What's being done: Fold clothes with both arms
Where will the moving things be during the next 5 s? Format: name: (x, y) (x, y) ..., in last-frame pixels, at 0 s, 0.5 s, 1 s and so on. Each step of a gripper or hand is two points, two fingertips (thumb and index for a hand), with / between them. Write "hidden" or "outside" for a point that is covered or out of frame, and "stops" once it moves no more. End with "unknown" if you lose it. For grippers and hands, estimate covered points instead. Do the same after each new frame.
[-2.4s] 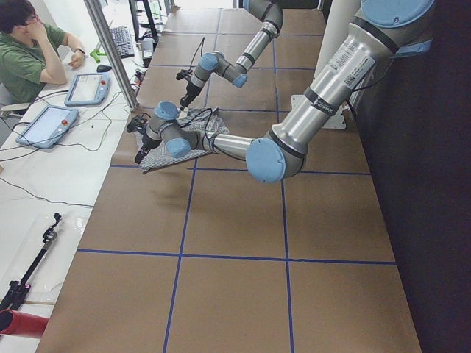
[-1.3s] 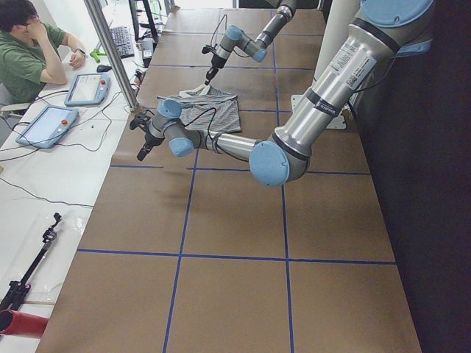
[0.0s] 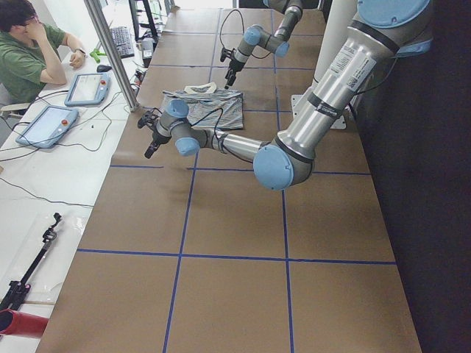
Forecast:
robot's left gripper: (148, 157)/(158, 145) (153, 156)/(162, 144) (155, 156)/(164, 143) (155, 156)/(164, 143) (156, 156)/(165, 143) (156, 156)/(165, 143) stops
robot's right gripper: (225, 89)/(226, 79) (239, 97)/(234, 86) (244, 100)/(239, 90) (242, 96)/(241, 94) (241, 94)/(240, 92) (242, 95)/(239, 90) (241, 94)/(240, 91) (241, 89)/(241, 89) (245, 85)/(245, 85) (248, 87)/(246, 82) (236, 85)/(234, 75)

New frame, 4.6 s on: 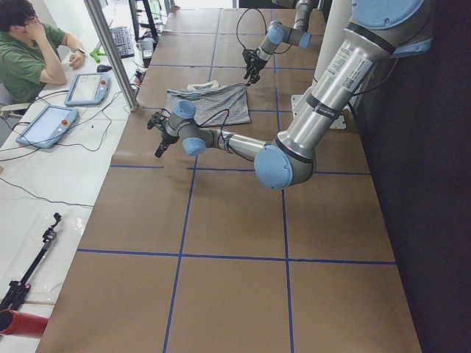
hand on the left: (28, 24)/(34, 17) (28, 24)/(34, 17) (28, 24)/(34, 17) (28, 24)/(34, 17) (28, 24)/(34, 17) (28, 24)/(34, 17) (26, 25)/(32, 18) (26, 26)/(32, 19) (29, 27)/(35, 21) (32, 28)/(37, 23) (63, 43)/(68, 41)
robot's left gripper: (158, 157)/(167, 144) (161, 157)/(170, 144) (163, 156)/(172, 143) (164, 156)/(172, 143) (165, 156)/(173, 143) (165, 156)/(173, 143) (165, 156)/(173, 142) (166, 156)/(173, 142) (166, 155)/(174, 141) (166, 152)/(174, 138) (166, 149)/(174, 135)
robot's right gripper: (247, 86)/(245, 80) (233, 86)/(230, 76) (211, 92)/(210, 84) (208, 95)/(207, 90) (209, 94)/(208, 91) (208, 92)/(208, 92) (211, 89)/(211, 89) (211, 88)/(211, 88) (207, 87)/(206, 78) (198, 88)/(197, 77) (190, 92)/(189, 81)

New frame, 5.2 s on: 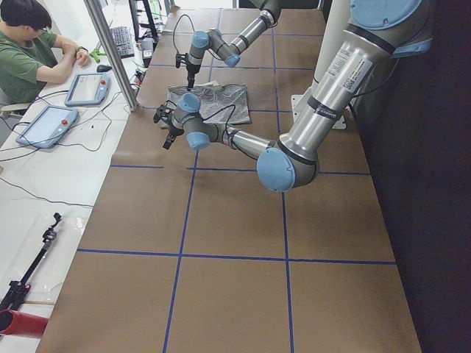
hand on the right: (77, 60)/(81, 65) (77, 60)/(81, 65) (77, 60)/(81, 65) (78, 59)/(81, 65) (78, 59)/(81, 65) (78, 59)/(81, 65) (79, 59)/(82, 65) (79, 58)/(82, 64) (80, 58)/(84, 64) (83, 57)/(89, 63) (84, 56)/(91, 61)
robot's left gripper: (166, 148)/(174, 134) (168, 148)/(176, 134) (171, 145)/(179, 132) (192, 133)/(197, 118) (224, 120)/(226, 104) (239, 122)/(237, 112) (245, 125)/(243, 116) (247, 125)/(245, 117) stops
robot's right gripper: (189, 91)/(189, 81) (189, 87)/(188, 76) (190, 83)/(189, 72) (201, 73)/(199, 64) (213, 64)/(215, 59) (217, 62)/(222, 61) stops

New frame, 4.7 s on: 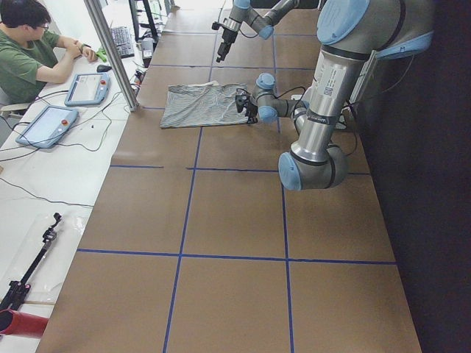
hand on the left: (78, 46)/(83, 46) (78, 46)/(83, 46) (78, 46)/(83, 46) (78, 46)/(83, 46) (78, 46)/(83, 45) (78, 46)/(83, 45) (80, 46)/(84, 46) (81, 47)/(86, 47) (93, 51)/(100, 55) (99, 54)/(106, 58) (105, 58)/(113, 61)
robot's left gripper: (248, 124)/(247, 117) (248, 123)/(247, 118) (248, 120)/(248, 119) (249, 118)/(249, 118) (249, 116)/(249, 116) (249, 115)/(249, 115) (249, 115)/(249, 114) stops
robot's right gripper: (218, 63)/(222, 62) (218, 64)/(222, 62) (219, 66)/(223, 64) (223, 78)/(230, 75) (232, 87)/(239, 82) (236, 91)/(243, 86) (235, 95)/(242, 89) (235, 95)/(241, 89) (235, 95)/(241, 90) (236, 94)/(238, 92) (236, 93)/(237, 93)

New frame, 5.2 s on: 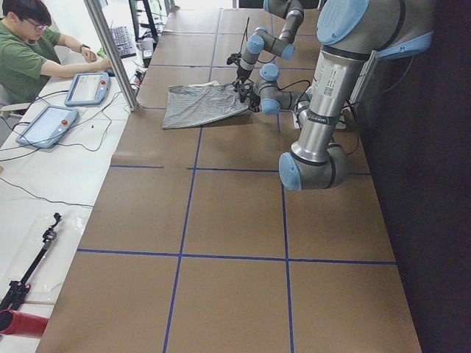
striped shirt: (206, 104) (218, 103) (225, 104) (227, 106) (223, 107) stops
hand on the right: (83, 58)/(90, 63) (67, 62)/(68, 68) (56, 63)/(56, 71) (54, 62)/(55, 71) (56, 64)/(55, 71) (56, 64)/(55, 71) (56, 64)/(55, 71) (59, 65)/(60, 72) (62, 65)/(65, 72) stops
robot's left gripper: (250, 109)/(250, 109) (257, 96)/(257, 95) (266, 85)/(266, 84) (248, 90)/(248, 90) (225, 99)/(225, 98) (207, 112)/(207, 112) (202, 120)/(202, 119) (198, 124)/(199, 119) (183, 132)/(188, 119) stops
robot's right gripper: (236, 92)/(236, 92) (242, 82)/(242, 81) (255, 72)/(256, 72) (241, 75)/(241, 75) (219, 87)/(219, 86) (209, 94)/(209, 94) (208, 97)/(208, 97) (206, 98)/(208, 96) (206, 99)/(211, 91) (218, 108)/(220, 97) (216, 109)/(217, 97)

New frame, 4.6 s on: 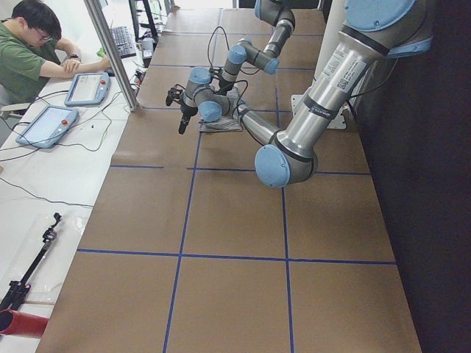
robot's left gripper: (181, 134)/(187, 120) (181, 133)/(187, 120) (181, 133)/(187, 119) (186, 132)/(189, 118) (206, 122)/(208, 109) (206, 125)/(207, 113) (194, 134)/(196, 122) (177, 138)/(181, 127) (169, 143)/(179, 131) (156, 167)/(174, 154) (176, 225)/(190, 205)
robot's right gripper: (219, 109)/(220, 98) (215, 108)/(215, 97) (197, 103)/(198, 91) (179, 86)/(181, 76) (178, 80)/(180, 70) (180, 79)/(181, 69) (180, 79)/(182, 69) (183, 77)/(185, 68) (197, 55)/(197, 47) (213, 24)/(211, 18) (240, 13)/(239, 7)

